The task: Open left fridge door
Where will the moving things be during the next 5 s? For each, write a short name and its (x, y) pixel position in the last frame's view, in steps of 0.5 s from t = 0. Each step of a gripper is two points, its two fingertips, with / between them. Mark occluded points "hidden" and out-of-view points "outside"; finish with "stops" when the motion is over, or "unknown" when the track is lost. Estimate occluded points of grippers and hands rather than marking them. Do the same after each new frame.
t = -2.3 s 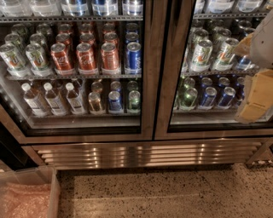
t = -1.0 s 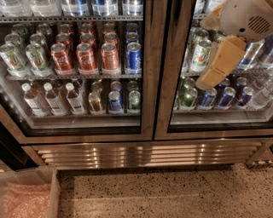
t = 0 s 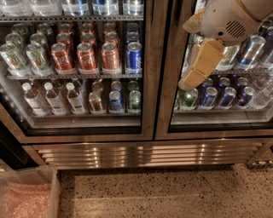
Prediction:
robot gripper: (184, 27)/(182, 87) (166, 24)/(165, 83) (160, 18)/(159, 76) (160, 12)/(158, 71) (172, 11)/(167, 69) (178, 8)/(171, 67) (177, 8)/(170, 68) (166, 4)/(160, 62) (165, 1)/(156, 57) (165, 1)/(155, 58) (165, 1)/(154, 59)

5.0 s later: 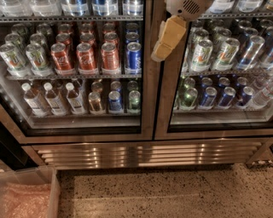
robot gripper: (165, 1)/(154, 59) (164, 1)/(153, 59) (164, 2)/(149, 58) (162, 3)/(147, 59) (162, 4)/(146, 58) (160, 12)/(148, 44) (158, 20)/(151, 33) (158, 20)/(151, 33) (159, 20)/(152, 32) (160, 19)/(153, 31) (160, 18)/(153, 30)

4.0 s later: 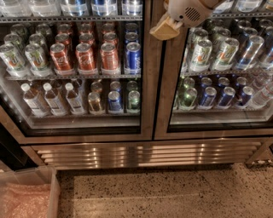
robot gripper: (159, 20)/(152, 32) (160, 19)/(153, 31) (160, 18)/(153, 30) (161, 17)/(154, 29) (161, 17)/(154, 29) (162, 16)/(154, 31) (163, 16)/(155, 33) (162, 16)/(154, 34) (163, 14)/(153, 38) (164, 10)/(152, 61) (164, 10)/(152, 70)

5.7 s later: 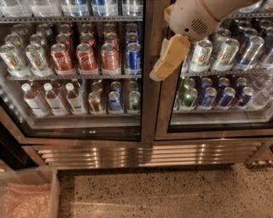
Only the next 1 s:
steel-framed glass fridge door: (83, 72) (83, 73) (84, 77)
robot gripper: (165, 15)/(152, 77) (166, 20)/(155, 78) (171, 36)/(165, 83)

